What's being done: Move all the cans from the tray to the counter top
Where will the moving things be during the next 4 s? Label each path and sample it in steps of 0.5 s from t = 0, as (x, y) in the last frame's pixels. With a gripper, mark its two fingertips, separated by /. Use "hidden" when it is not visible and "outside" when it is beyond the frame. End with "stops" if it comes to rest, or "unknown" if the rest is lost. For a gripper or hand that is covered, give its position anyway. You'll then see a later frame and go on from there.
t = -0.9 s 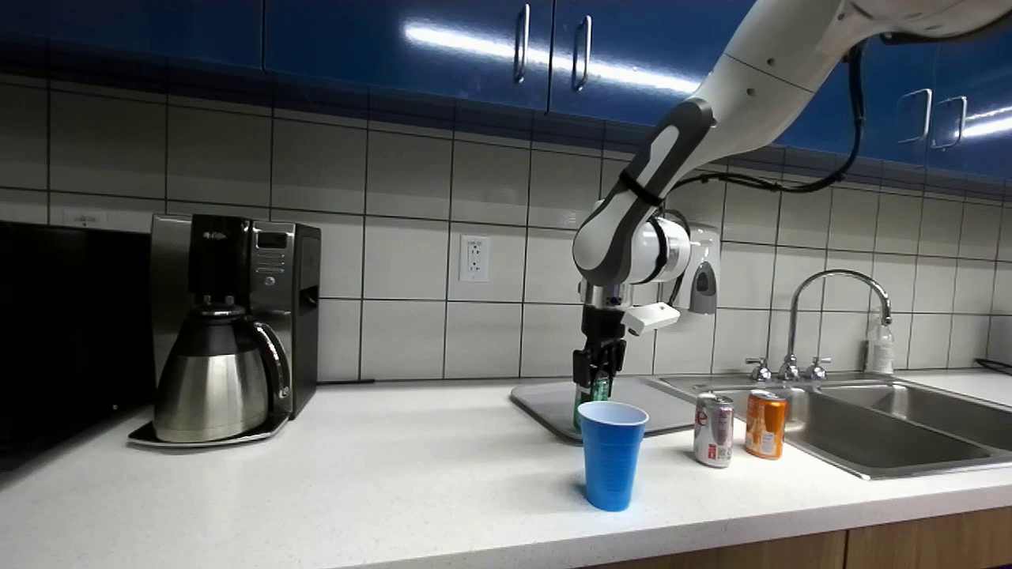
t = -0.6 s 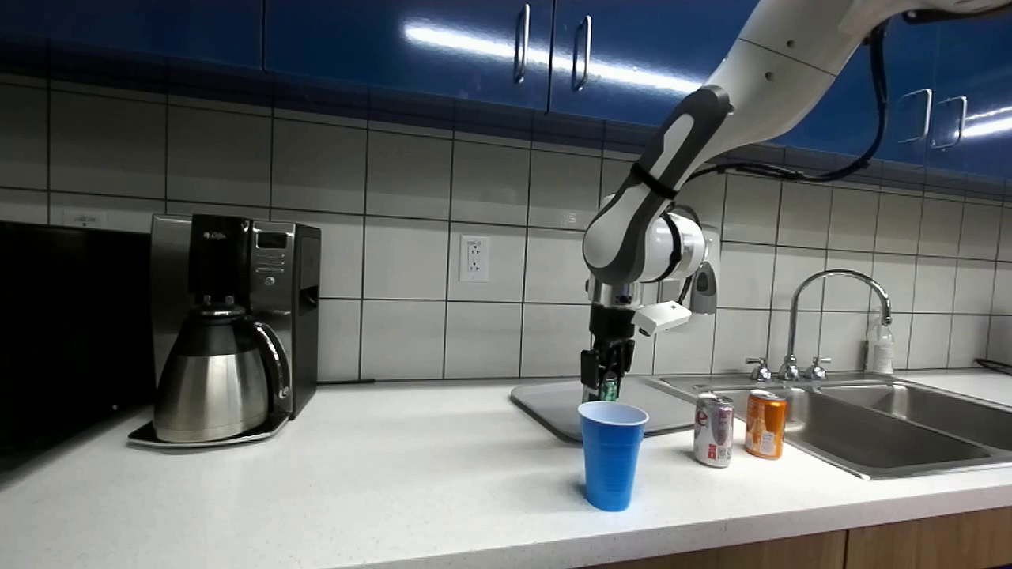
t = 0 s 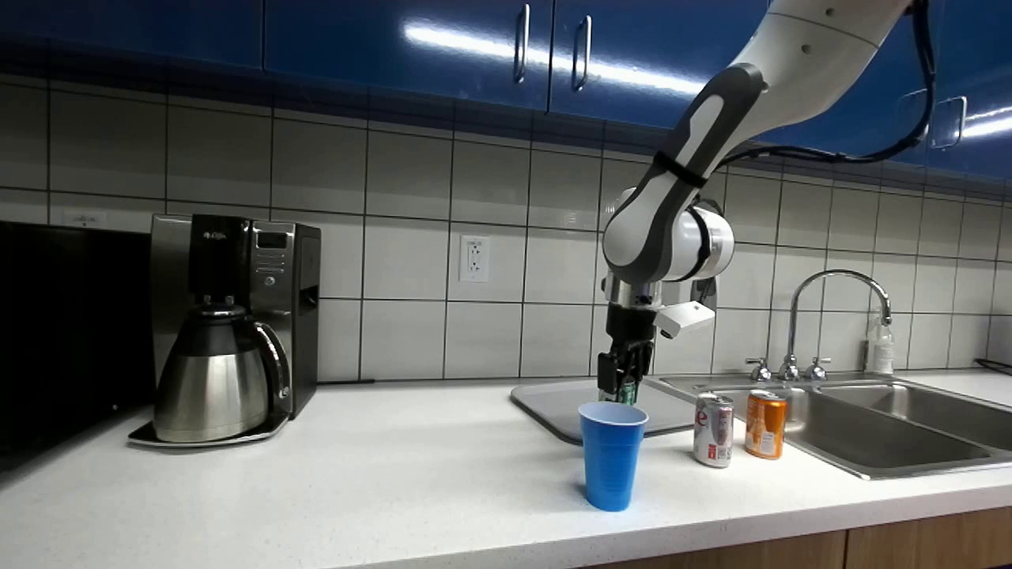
green soda can: (618, 409) (630, 421) (634, 426) (637, 431) stops
gripper: (627, 401)/(613, 412) (642, 414)/(627, 425) (650, 420)/(635, 432) (653, 417)/(634, 432) (654, 410)/(630, 427) (648, 383)/(623, 399) (643, 354)/(617, 369) (638, 333)/(609, 348) (641, 332)/(609, 347)

